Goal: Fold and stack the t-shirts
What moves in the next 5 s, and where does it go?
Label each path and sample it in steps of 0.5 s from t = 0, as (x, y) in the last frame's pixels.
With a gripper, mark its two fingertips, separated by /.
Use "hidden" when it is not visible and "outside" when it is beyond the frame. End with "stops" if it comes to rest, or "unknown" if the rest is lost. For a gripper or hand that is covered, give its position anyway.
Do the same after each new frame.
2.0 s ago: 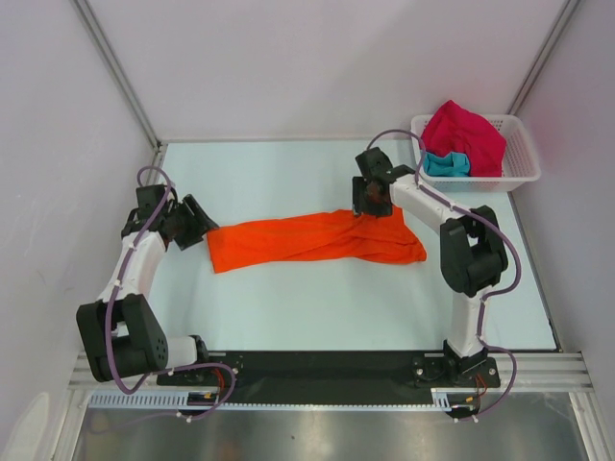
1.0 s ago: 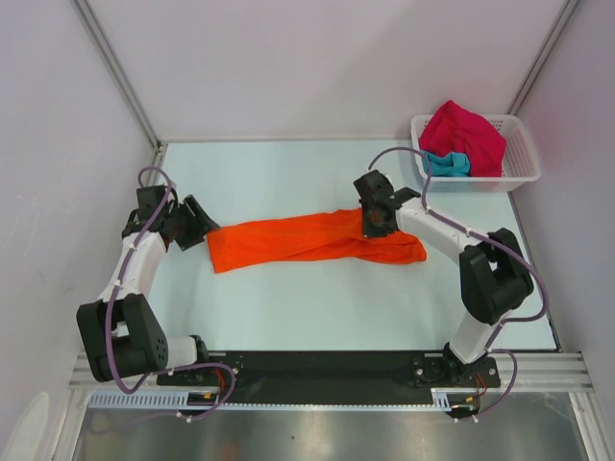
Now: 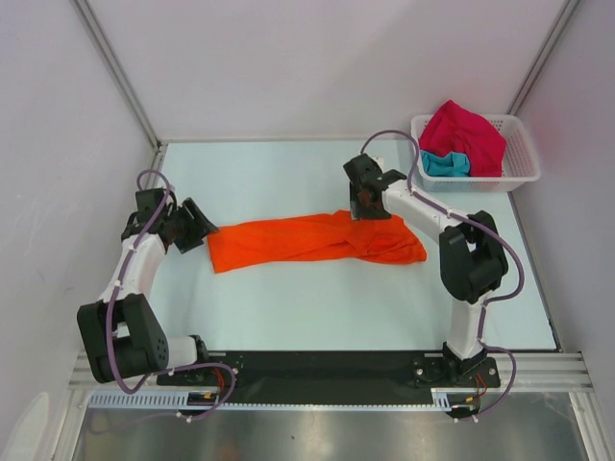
robot's left gripper: (203, 241)/(217, 230) (203, 241)/(217, 230) (203, 238)/(217, 227) (202, 244)/(214, 231) (207, 248)/(215, 239) (224, 253)/(224, 253) (213, 269)/(213, 269) (216, 290)/(227, 274) stops
robot's right gripper: (361, 218)/(378, 217) (378, 249)/(395, 248) (377, 239)/(395, 239) (377, 232)/(397, 233) (378, 232)/(398, 233) (384, 230)/(404, 231) (375, 222)/(396, 224) (371, 224)/(391, 226) (371, 215)/(390, 217) (365, 194)/(383, 196) (342, 179)/(358, 181)

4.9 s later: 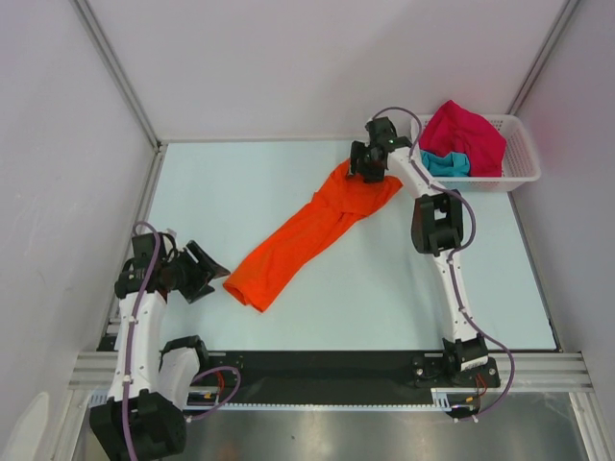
orange t-shirt: (311, 231) (310, 231) (310, 231) (310, 231) (313, 232) (317, 234) (320, 238) (323, 237) (324, 236) (330, 227) (334, 218)
robot's left gripper: (214, 288)/(228, 272) (212, 266)/(225, 249) (224, 253)/(238, 238) (231, 278)/(246, 264) (241, 287)/(241, 286) (251, 297)/(251, 297) (272, 313)/(272, 313) (280, 304)/(280, 304) (280, 304)/(280, 304) (299, 250)/(299, 250) (323, 233)/(323, 233)
robot's right gripper: (347, 179)/(363, 182) (339, 160)/(357, 161) (333, 186)/(353, 184) (337, 201)/(357, 199) (340, 202)/(360, 200) (348, 196)/(369, 196) (347, 202)/(369, 202) (333, 254)/(356, 252) (305, 309)/(329, 307) (308, 300)/(333, 298) (326, 291)/(352, 289)

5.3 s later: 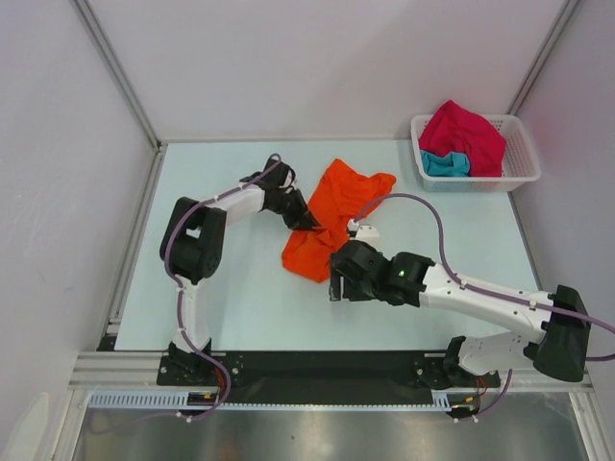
orange t-shirt: (334, 218) (335, 215) (336, 212) (336, 212) (336, 212) (336, 212) (337, 212) (339, 210) (341, 241) (344, 248) (348, 243)
robot's left gripper: (321, 229)/(321, 229) (315, 204)/(315, 204) (310, 218)/(323, 207) (283, 228)/(299, 219) (272, 253)/(289, 244) (275, 252)/(291, 243) (278, 249)/(294, 240) (292, 249)/(292, 249) (290, 267)/(290, 267) (287, 272)/(287, 272) (312, 219)/(312, 219)
robot's right gripper: (331, 291)/(357, 289) (334, 288)/(361, 286) (334, 288)/(361, 286) (326, 283)/(351, 280) (310, 269)/(334, 265) (309, 258)/(332, 254) (311, 259)/(333, 255) (319, 257)/(319, 257) (326, 280)/(326, 280) (323, 297)/(323, 297) (347, 247)/(347, 247)

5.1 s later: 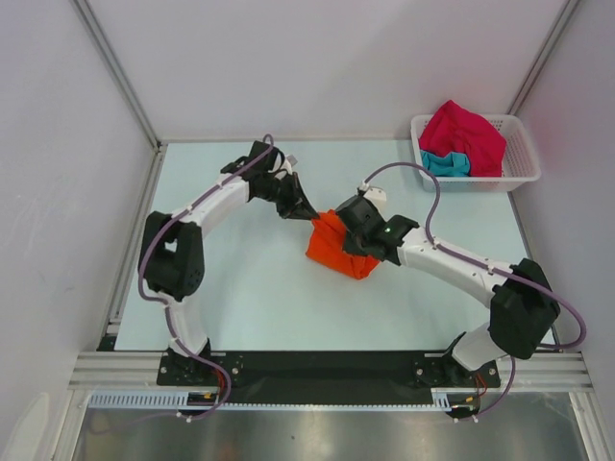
orange t-shirt: (348, 243) (350, 248) (349, 247) (351, 241) (353, 235) stops
robot's left gripper: (317, 217)/(317, 217) (308, 214)/(318, 207) (305, 225)/(315, 218) (302, 227)/(312, 221) (302, 227)/(312, 221) (303, 228)/(312, 221) (299, 237)/(308, 231) (299, 238)/(308, 232) (321, 221)/(329, 216) (328, 230)/(335, 225) (333, 237)/(341, 232)
robot's right gripper: (350, 246)/(350, 246) (369, 268)/(387, 268) (373, 256)/(377, 256) (378, 231)/(378, 231) (376, 215)/(376, 215) (376, 210)/(376, 210) (360, 202)/(377, 199) (359, 209)/(378, 206) (375, 226)/(395, 226) (376, 233)/(395, 232) (370, 231)/(389, 230)

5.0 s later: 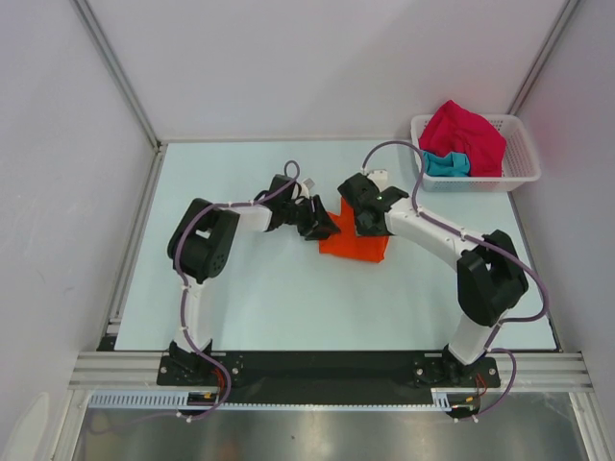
robot's left gripper: (333, 237)/(341, 232) (335, 235)/(342, 229) (338, 232)/(345, 226) (343, 234)/(351, 228) (344, 235)/(351, 229) (346, 235)/(352, 230) (351, 235)/(351, 235) (348, 234)/(348, 234) (345, 239)/(345, 239) (339, 253)/(346, 250) (328, 265)/(338, 260)
robot's right gripper: (370, 231)/(389, 230) (369, 233)/(387, 232) (371, 235)/(389, 235) (372, 240)/(387, 240) (378, 241)/(378, 241) (375, 235)/(395, 235) (376, 236)/(396, 236) (376, 239)/(396, 239) (373, 240)/(393, 240) (372, 240)/(392, 240) (355, 207)/(375, 206)

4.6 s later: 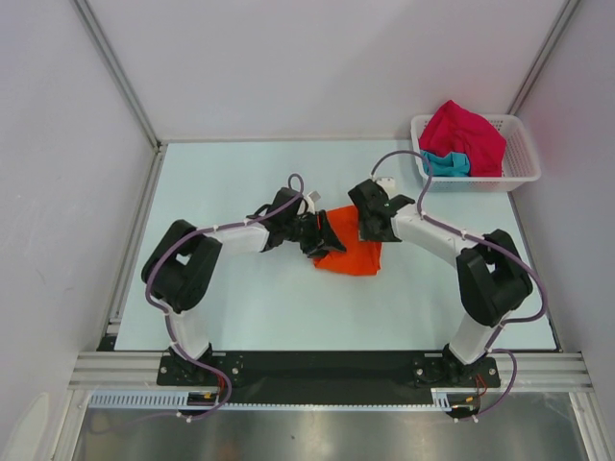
orange t-shirt: (349, 241) (349, 242) (349, 242) (349, 242) (347, 242) (347, 242) (351, 244) (354, 241) (273, 214) (206, 227) (199, 237)
robot's left gripper: (337, 255)/(346, 250) (325, 268)/(335, 264) (323, 270)/(333, 265) (322, 271)/(332, 267) (293, 251)/(317, 241) (308, 255)/(327, 243) (327, 256)/(339, 244) (339, 254)/(339, 254) (263, 224)/(263, 224) (193, 241)/(193, 241) (183, 262)/(190, 237)
robot's right gripper: (371, 237)/(391, 237) (352, 207)/(372, 206) (355, 217)/(374, 215) (361, 205)/(380, 203) (369, 179)/(393, 179) (369, 210)/(393, 208) (371, 210)/(395, 208) (370, 208)/(396, 207) (366, 229)/(393, 227) (348, 240)/(375, 235) (338, 242)/(364, 237)

